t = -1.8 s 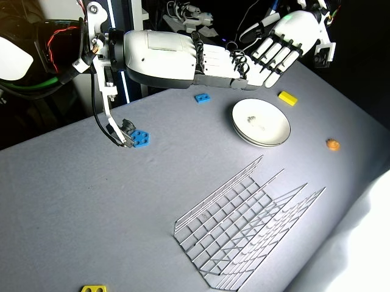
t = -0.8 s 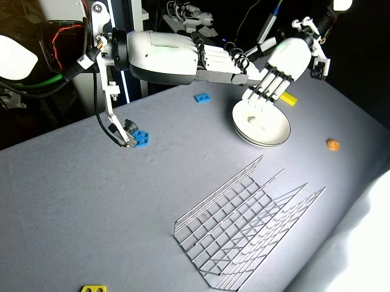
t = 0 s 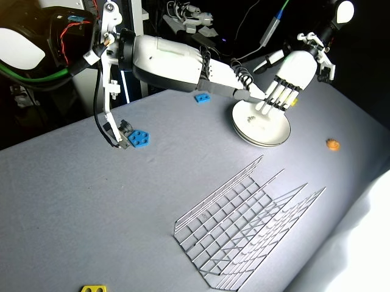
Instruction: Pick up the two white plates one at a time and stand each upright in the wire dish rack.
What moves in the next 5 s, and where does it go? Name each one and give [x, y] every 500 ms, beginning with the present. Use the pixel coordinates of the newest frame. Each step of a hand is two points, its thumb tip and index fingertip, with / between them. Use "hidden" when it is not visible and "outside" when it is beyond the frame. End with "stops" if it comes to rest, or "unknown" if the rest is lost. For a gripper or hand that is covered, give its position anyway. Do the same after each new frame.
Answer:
white plate: [261, 122] [261, 122] [261, 122] [260, 122] [256, 122] [252, 124] stops
left robot hand: [195, 79] [204, 81] [209, 90] [208, 98] [208, 102] [208, 128] [215, 138] [222, 140] [228, 137] [232, 135] [232, 133]
right robot hand: [253, 72]/[257, 109] [255, 74]/[260, 111] [257, 76]/[262, 113] [256, 78]/[260, 114] [247, 83]/[252, 118] [240, 85]/[246, 122] [239, 86]/[245, 123] [239, 86]/[245, 123] [239, 86]/[245, 123] [239, 86]/[247, 122] [243, 81]/[254, 117]

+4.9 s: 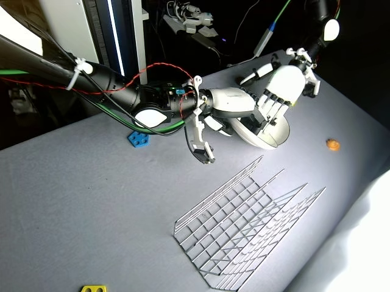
white plate: [251, 122] [247, 119] [250, 112] [252, 106] [258, 102] [277, 106] [278, 122] [268, 145] [261, 167] [265, 180] [270, 193]
left robot hand: [232, 134] [232, 127] [237, 115] [242, 104] [249, 95] [265, 97] [268, 109] [262, 130] [257, 148] [258, 161] [259, 173]
right robot hand: [240, 85]/[250, 120] [256, 66]/[268, 105] [264, 59]/[276, 101] [272, 52]/[283, 97] [279, 46]/[290, 94] [280, 46]/[290, 94] [276, 51]/[287, 96] [269, 60]/[282, 101] [262, 67]/[276, 106] [258, 71]/[271, 110] [255, 75]/[266, 114]

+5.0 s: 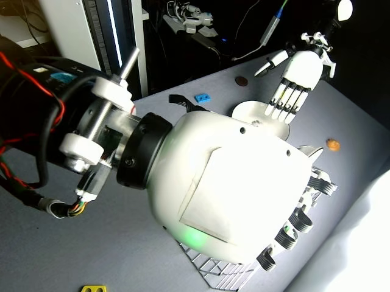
white plate: [270, 193] [264, 203] [266, 218] [266, 228] [262, 228] [256, 226] [253, 226] stops
left robot hand: [259, 173] [255, 181] [260, 195] [263, 204] [261, 204] [257, 204] [253, 204] [253, 205] [253, 206] [262, 194] [264, 182]
right robot hand: [255, 75]/[266, 114] [256, 77]/[267, 116] [257, 78]/[268, 117] [258, 79]/[269, 117] [259, 81]/[270, 118] stops

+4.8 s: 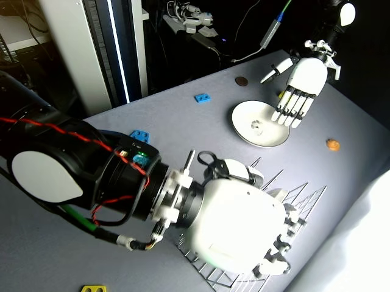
white plate: [261, 124] [261, 124] [267, 124] [272, 125] [273, 125] [273, 125] [274, 126] [274, 126] [274, 125] [271, 122] [259, 119]
left robot hand: [260, 186] [272, 175] [257, 144] [243, 114] [244, 115] [245, 118] [249, 127] [254, 138] [257, 132] [256, 128] [245, 123]

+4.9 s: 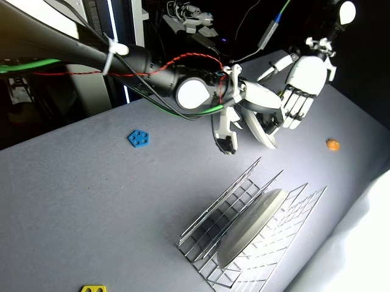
white plate: [253, 229] [253, 229] [253, 229] [253, 229] [253, 229] [253, 229] [254, 230] [257, 231] [259, 233] [261, 235] [263, 235]
white plate: [259, 122] [259, 108] [259, 93] [258, 87] [255, 114] [252, 140] [250, 159] [247, 173] [244, 187] [241, 198] [238, 203]
left robot hand: [244, 127] [247, 109] [250, 91] [252, 81] [250, 104] [248, 128] [245, 144] [242, 157] [238, 169] [236, 178] [235, 181]
right robot hand: [258, 80]/[272, 119] [263, 74]/[275, 116] [268, 68]/[279, 113] [271, 63]/[281, 110] [268, 66]/[281, 110] [265, 68]/[280, 110] [264, 69]/[280, 110] [264, 69]/[279, 111] [264, 69]/[278, 111] [263, 67]/[275, 109] [262, 67]/[274, 109]

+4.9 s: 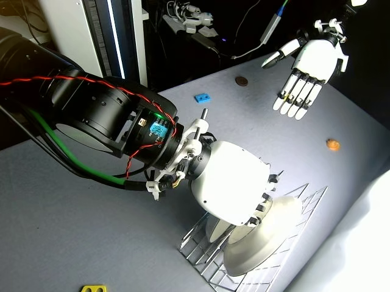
white plate: [263, 235] [265, 234] [266, 233] [267, 233] [269, 235] [271, 235] [271, 235] [275, 235] [278, 235] stops
white plate: [238, 203] [237, 204] [236, 205] [236, 205] [237, 207] [238, 207] [238, 207] [241, 208] [244, 209] [245, 210] [247, 212]
wire dish rack: [252, 231] [252, 231] [253, 230] [254, 229] [256, 230] [257, 230] [257, 230] [261, 230] [265, 230] stops
left robot hand: [235, 181] [235, 181] [235, 181] [235, 179] [237, 170] [238, 164] [238, 164] [238, 163] [238, 165] [239, 170] [239, 168]
right robot hand: [262, 67]/[274, 109] [261, 67]/[273, 109] [261, 67]/[273, 109] [259, 66]/[271, 108] [257, 64]/[266, 107] [255, 64]/[264, 106] [253, 64]/[261, 104] [251, 63]/[258, 103] [250, 62]/[256, 102] stops

